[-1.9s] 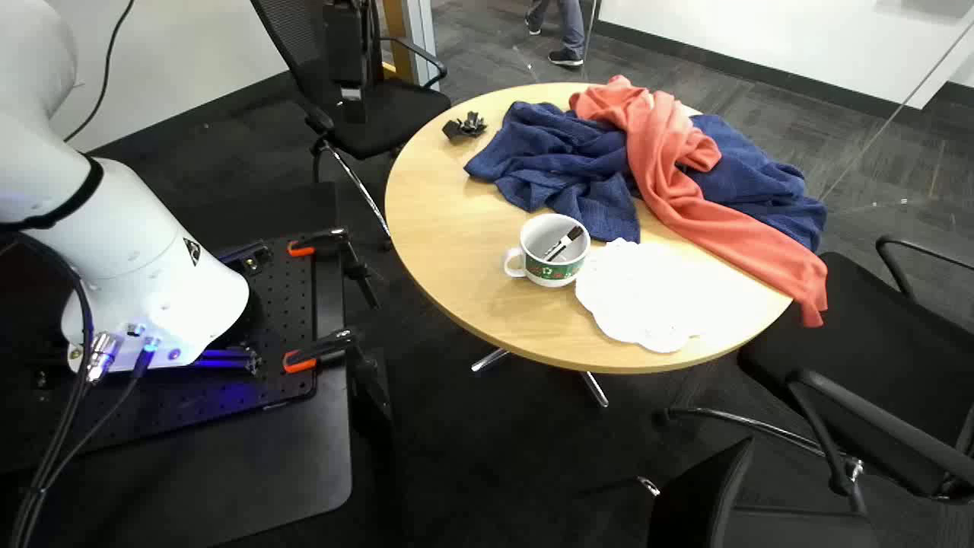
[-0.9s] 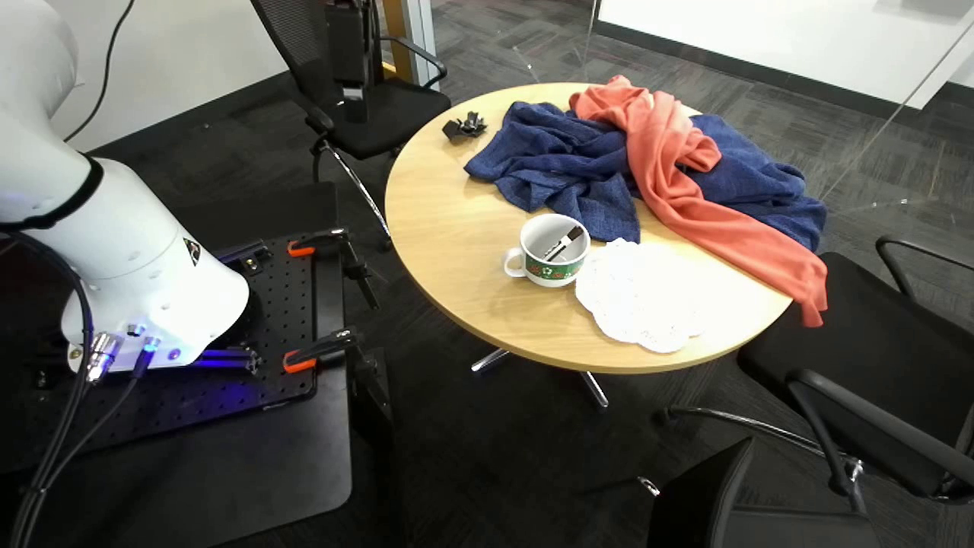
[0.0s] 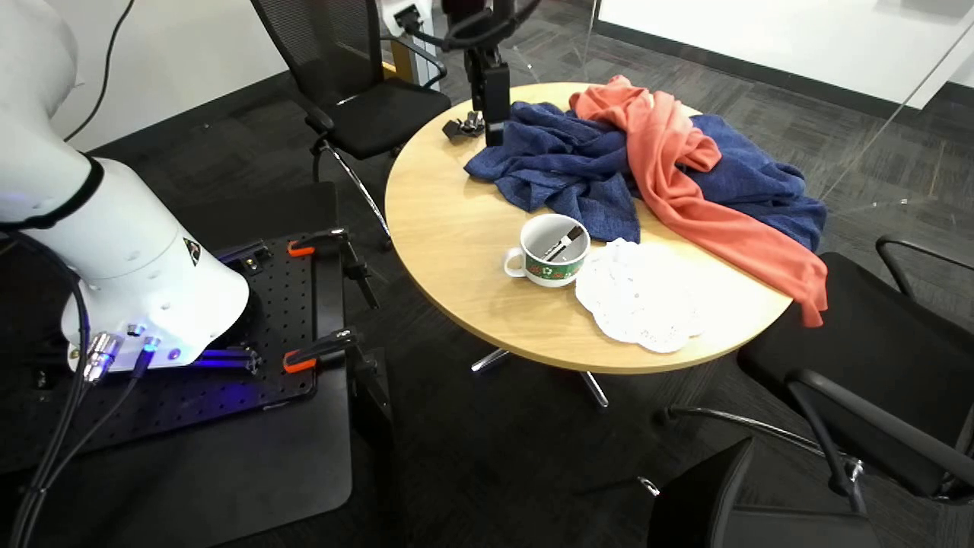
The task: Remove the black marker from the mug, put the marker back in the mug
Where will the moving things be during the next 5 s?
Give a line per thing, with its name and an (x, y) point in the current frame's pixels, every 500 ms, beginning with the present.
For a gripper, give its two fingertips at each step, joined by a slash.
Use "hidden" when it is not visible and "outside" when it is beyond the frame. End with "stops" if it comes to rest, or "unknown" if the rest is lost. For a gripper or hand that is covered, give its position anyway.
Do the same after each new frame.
black marker: (560, 245) (560, 245) (560, 245) (560, 245) (560, 245) (560, 245) (560, 245) (560, 245) (559, 230) (557, 211) (555, 192)
gripper: (498, 144)/(483, 111) (526, 179)/(509, 146) (529, 180)/(511, 146) (545, 203)/(528, 168) (554, 229)/(539, 193) (558, 241)/(548, 216) (560, 255)/(550, 231) (565, 262)/(557, 243) (566, 260)/(563, 253) (581, 244)/(577, 237) (570, 196)/(566, 189)

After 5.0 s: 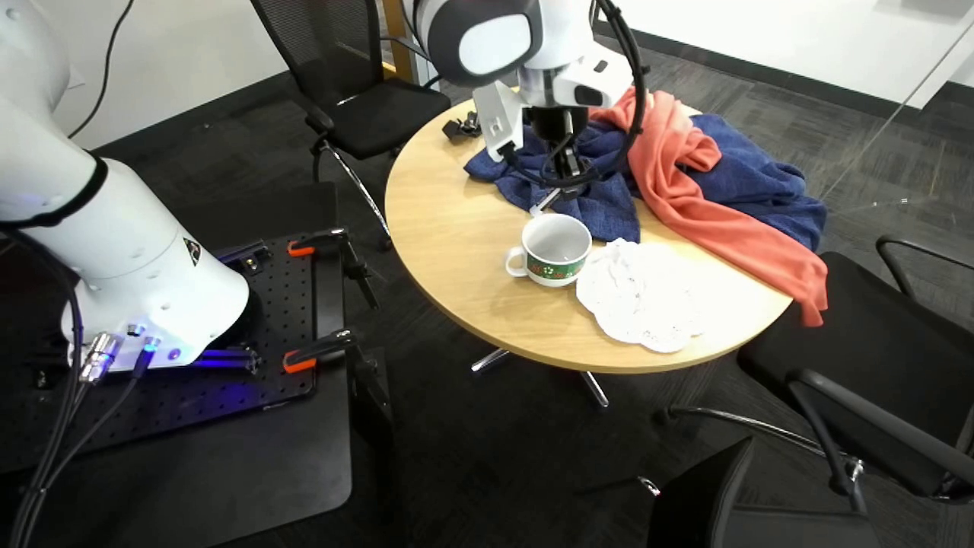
black marker: (555, 192) (505, 175) (471, 187) (449, 196) (454, 202) (464, 210) stops
gripper: (570, 196)/(566, 189) (514, 176)/(509, 169) (472, 193)/(467, 187) (458, 200)/(452, 196) (461, 202)/(455, 198) (476, 199)/(456, 187) (485, 192)/(454, 175) (484, 194)/(454, 177) (484, 199)/(453, 182) stops

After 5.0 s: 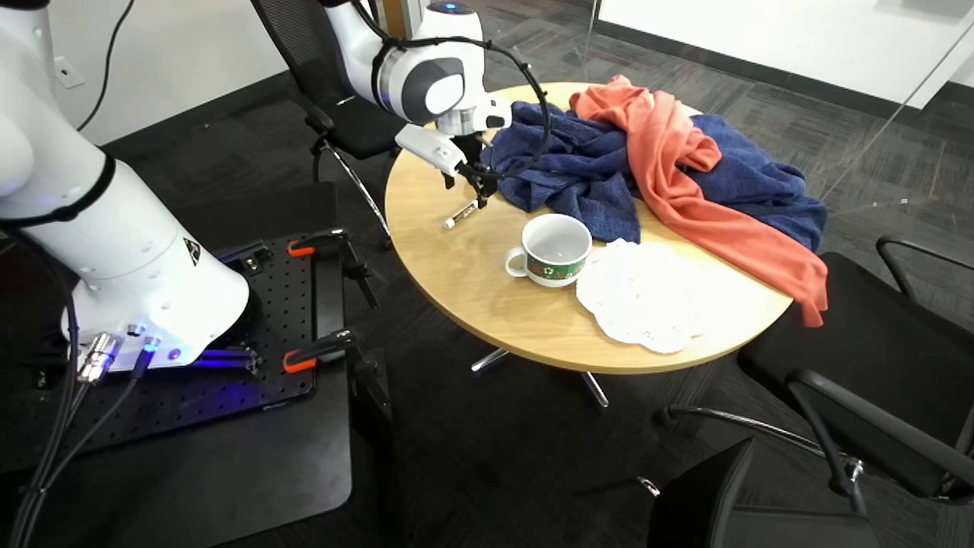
black marker: (464, 212) (464, 211) (464, 210) (470, 210) (492, 190) (515, 160) (522, 142) (522, 142) (539, 143) (561, 149) (572, 145)
gripper: (482, 205)/(452, 188) (486, 207)/(456, 190) (486, 213)/(461, 198) (480, 212)/(472, 207) (499, 193)/(493, 188) (533, 160)/(527, 155) (540, 139)/(534, 134) (538, 142)/(532, 137) (555, 142)/(550, 137) (577, 146)/(573, 142) (587, 143)/(584, 138)

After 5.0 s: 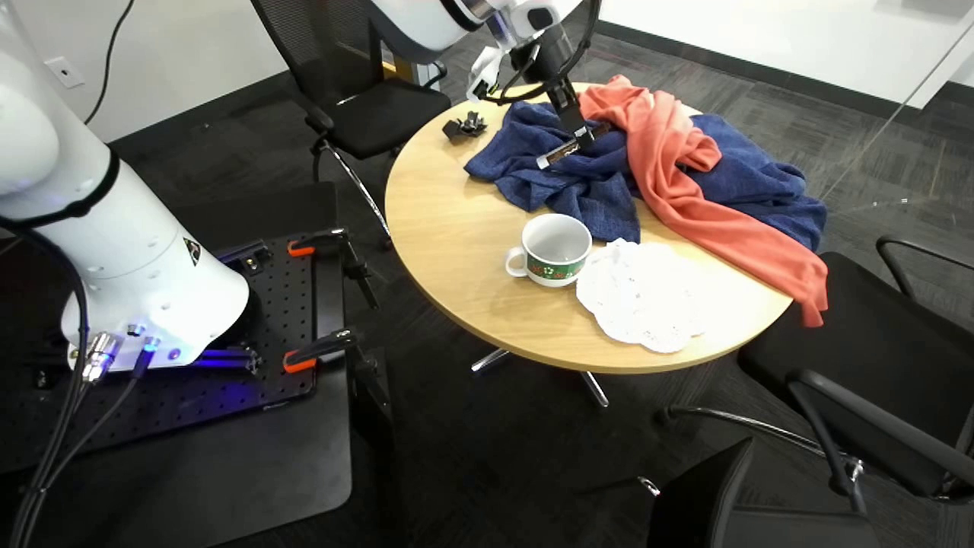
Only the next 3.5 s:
black marker: (572, 145) (582, 152) (590, 158) (593, 169) (588, 184) (577, 200) (566, 215) (560, 224)
gripper: (587, 143)/(584, 138) (595, 149)/(594, 144) (602, 157)/(603, 153) (602, 165)/(606, 161) (597, 184)/(602, 180) (586, 206)/(592, 203) (572, 220)/(578, 217) (561, 228)/(573, 221)

